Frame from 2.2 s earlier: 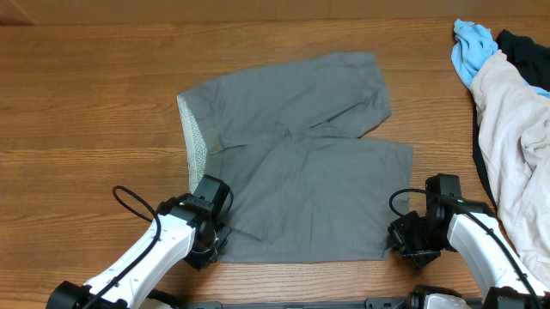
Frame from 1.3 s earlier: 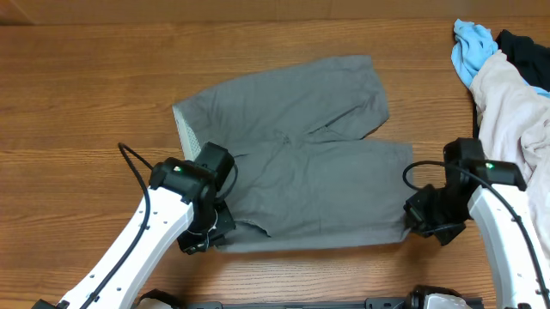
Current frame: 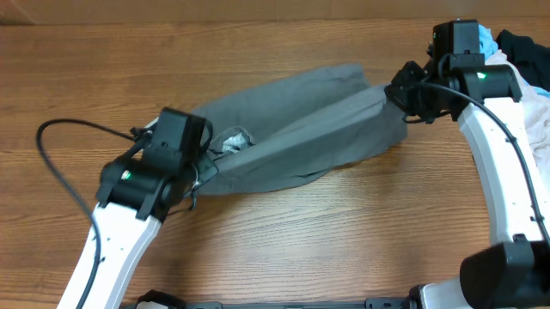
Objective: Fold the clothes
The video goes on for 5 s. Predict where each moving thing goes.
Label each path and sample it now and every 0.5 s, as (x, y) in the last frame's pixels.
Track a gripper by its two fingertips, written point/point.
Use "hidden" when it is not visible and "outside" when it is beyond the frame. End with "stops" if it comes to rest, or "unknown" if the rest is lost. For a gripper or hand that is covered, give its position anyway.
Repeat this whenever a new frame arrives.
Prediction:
robot's left gripper: (193, 169)/(193, 168) (190, 162)/(190, 162) (182, 148)/(185, 146) (150, 120)/(189, 99) (203, 125)/(204, 125) (210, 132)/(212, 131) (211, 134)/(213, 133) (207, 113)/(210, 112) (215, 111)/(215, 111) (231, 120)/(231, 120) (221, 124)/(222, 124)
robot's right gripper: (391, 95)/(391, 95) (360, 80)/(361, 81) (348, 79)/(349, 80) (338, 58)/(368, 75) (368, 86)/(368, 86) (364, 119)/(364, 119) (370, 143)/(370, 143) (373, 133)/(373, 133) (351, 77)/(351, 77) (314, 84)/(314, 84) (325, 83)/(325, 83)

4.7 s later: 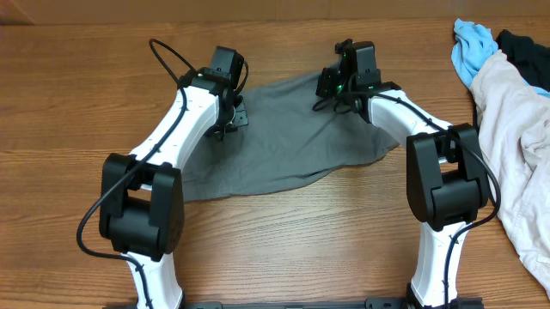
robot's left gripper: (227, 125)/(227, 125) (217, 120)/(217, 120) (190, 113)/(190, 113) (189, 124)/(189, 124) (185, 123)/(185, 123) (208, 59)/(208, 59) (262, 98)/(263, 98) (269, 94)/(269, 94) (268, 91)/(268, 91) (256, 69)/(261, 67) (178, 95)/(211, 85)
robot's right gripper: (321, 80)/(321, 80) (327, 82)/(327, 82) (331, 80)/(331, 80) (345, 66)/(346, 67) (366, 61)/(368, 62) (359, 82)/(359, 82) (341, 140)/(341, 140) (338, 152)/(338, 152) (342, 160)/(342, 160) (349, 160)/(351, 161) (378, 107)/(414, 125)

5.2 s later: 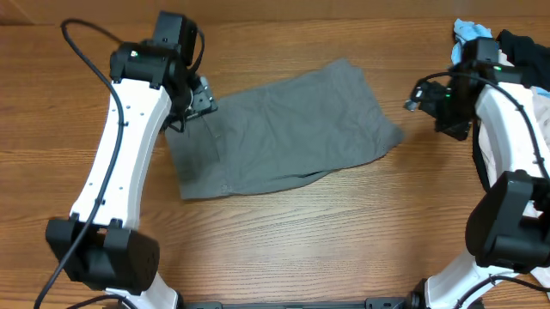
grey shorts: (282, 135) (282, 135) (282, 135) (282, 134) (280, 130) (272, 121) (268, 120) stops
robot's left gripper: (168, 126)/(202, 110) (174, 164)/(200, 145) (177, 172)/(201, 151) (181, 168)/(197, 156) (183, 149)/(183, 149) (165, 115)/(171, 113) (142, 115)/(181, 106) (143, 132)/(178, 121) (155, 134)/(187, 121) (159, 128)/(179, 120) (161, 127)/(179, 119)

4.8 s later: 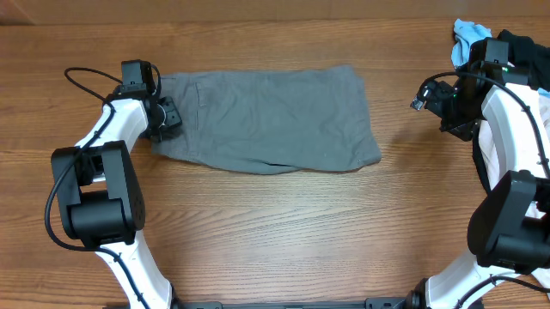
robot's left gripper: (161, 127)/(176, 121) (163, 126)/(177, 120) (174, 125)/(175, 125) (171, 113)/(171, 113) (175, 94)/(175, 94) (180, 93)/(181, 93) (175, 82)/(176, 81) (181, 81)/(183, 80) (182, 83)/(183, 82) (185, 85)/(187, 84) (186, 85)/(188, 84)
robot's right gripper: (412, 106)/(446, 128) (412, 106)/(446, 128) (412, 106)/(446, 128) (408, 101)/(440, 124) (377, 114)/(377, 114) (298, 132)/(298, 132) (266, 151)/(266, 151) (253, 165)/(254, 165) (260, 150)/(260, 150) (254, 125)/(254, 125) (246, 134)/(246, 134)

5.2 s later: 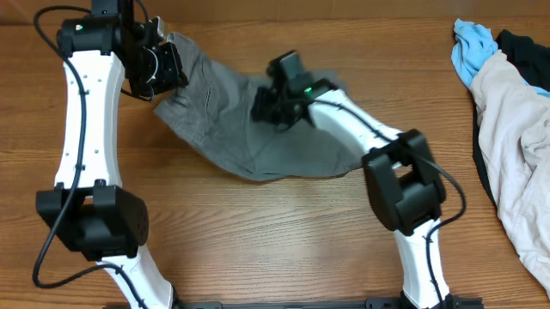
grey shorts: (260, 118) (260, 122) (253, 127) (242, 131) stops
robot's left gripper: (184, 82)/(186, 81) (182, 83)/(185, 82) (189, 86)/(193, 85) (145, 92)/(176, 84) (147, 110)/(177, 102) (141, 113)/(169, 104) (133, 118)/(163, 109) (127, 132)/(158, 124) (129, 134)/(158, 127) (129, 137)/(156, 129) (128, 137)/(153, 129)
robot's right gripper: (254, 110)/(254, 110) (245, 111)/(245, 111) (234, 128)/(234, 128) (262, 114)/(262, 114) (246, 103)/(247, 104) (231, 105)/(231, 105) (234, 110)/(234, 110) stops

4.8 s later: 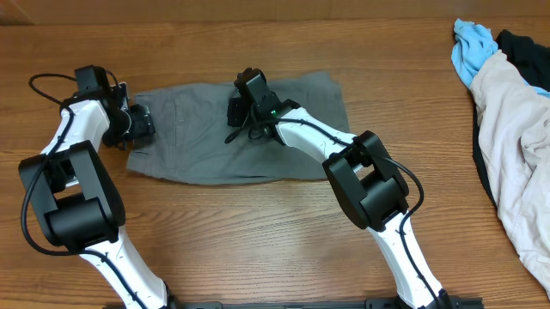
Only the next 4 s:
grey shorts: (242, 131) (242, 131) (242, 131) (242, 131) (242, 132) (242, 132) (242, 133) (242, 122) (242, 111)
robot's left gripper: (128, 137)/(153, 128) (130, 138)/(149, 132) (131, 137)/(149, 131) (131, 138)/(156, 129) (133, 137)/(157, 131) (152, 132)/(154, 131) (151, 131)/(151, 131) (157, 75)/(158, 74) (187, 51)/(190, 50)
robot's right gripper: (234, 112)/(234, 112) (232, 112)/(235, 112) (232, 112)/(235, 112) (232, 112)/(235, 112) (232, 112)/(235, 112) (234, 112)/(234, 112) (250, 105)/(250, 105) (271, 103)/(271, 103) (240, 126)/(241, 126)

